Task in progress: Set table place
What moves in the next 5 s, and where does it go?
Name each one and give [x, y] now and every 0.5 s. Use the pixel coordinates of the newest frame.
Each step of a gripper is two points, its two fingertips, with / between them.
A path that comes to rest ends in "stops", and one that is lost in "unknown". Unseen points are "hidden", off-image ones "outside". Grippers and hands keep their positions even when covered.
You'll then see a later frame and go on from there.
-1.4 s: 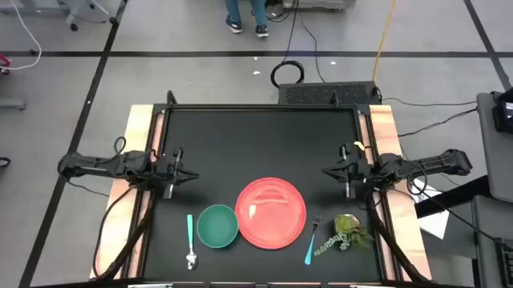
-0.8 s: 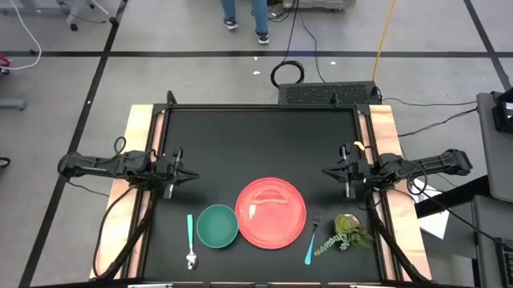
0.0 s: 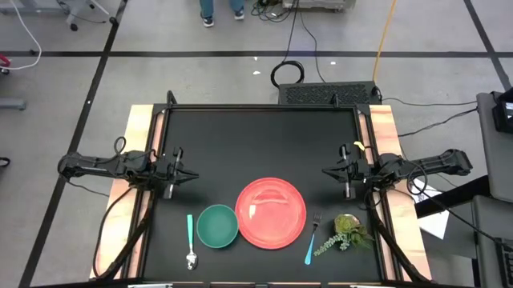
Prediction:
left gripper: [199, 177]/[199, 174] [199, 177]/[199, 174] [199, 177]/[199, 174] [199, 177]/[199, 174] [198, 176]/[198, 174] [197, 176]/[197, 173] [194, 175]/[194, 173] [191, 175]/[191, 172] [199, 176]/[199, 174] [209, 178]/[210, 176] [216, 183]/[216, 181]

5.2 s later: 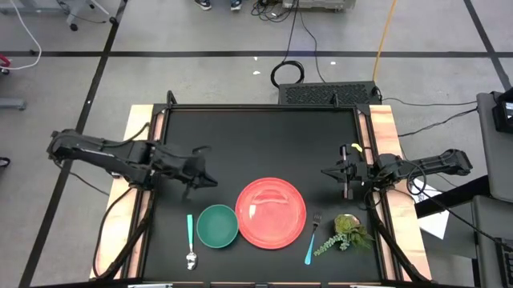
left gripper: [217, 186]/[217, 183] [211, 193]/[211, 189] [209, 201]/[210, 194] [213, 210]/[216, 199] [215, 214]/[218, 201] [216, 213]/[220, 198] [216, 213]/[219, 198] [215, 214]/[217, 201] [214, 214]/[216, 205] [214, 212]/[215, 209] [213, 213]/[214, 210]

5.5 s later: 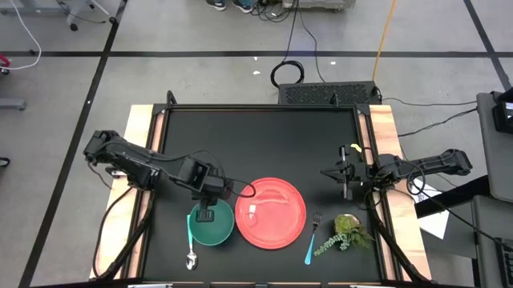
green bowl: [212, 222] [218, 218] [235, 215] [254, 212] [264, 210] stops
left gripper: [210, 207]/[211, 204] [217, 203]/[218, 200] [233, 200]/[234, 197] [252, 198]/[253, 195] [262, 195]/[263, 192] [265, 195]/[266, 192] [266, 198]/[267, 195] [263, 200]/[264, 197] [262, 199]/[263, 196] [263, 200]/[264, 194] [264, 202]/[265, 191]

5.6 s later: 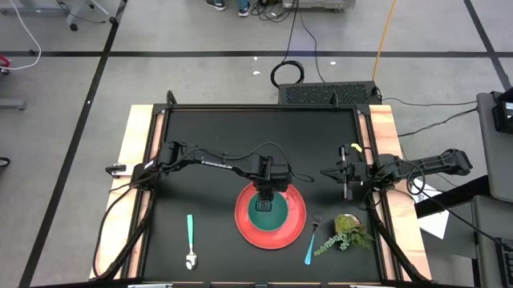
left gripper: [265, 204]/[265, 188] [264, 202]/[266, 186] [263, 199]/[267, 184] [258, 191]/[261, 176] [245, 176]/[245, 159] [231, 160]/[230, 141] [223, 152]/[221, 136] [223, 153]/[223, 147] [211, 150]/[210, 147] [205, 153]/[205, 150] [206, 159]/[206, 157]

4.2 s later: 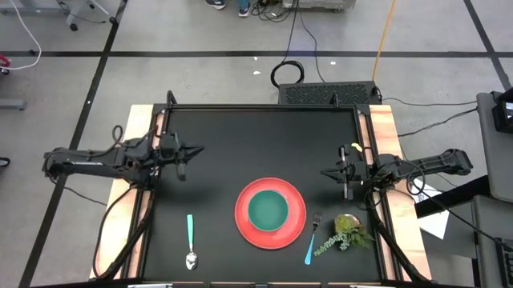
left gripper: [204, 149]/[204, 146] [206, 155]/[205, 153] [207, 162]/[207, 159] stops
right gripper: [321, 171]/[321, 173] [320, 172]/[320, 174] [319, 172]/[319, 174] [320, 171]/[320, 174] [318, 170]/[318, 175] [311, 166]/[312, 178] [309, 181]/[314, 194] [307, 196]/[317, 210] [307, 202]/[317, 217] [306, 207]/[316, 222] [306, 214]/[316, 228]

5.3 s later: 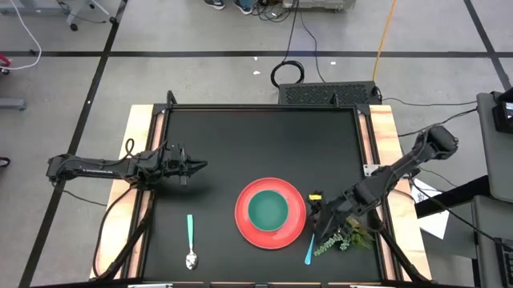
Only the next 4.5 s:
right gripper: [306, 218]/[316, 232] [308, 222]/[317, 236] [306, 224]/[315, 239] [304, 233]/[314, 246] [304, 235]/[314, 247] [305, 238]/[315, 248] [305, 238]/[316, 248] [305, 237]/[316, 246] [305, 239]/[315, 246] [309, 242]/[313, 245]

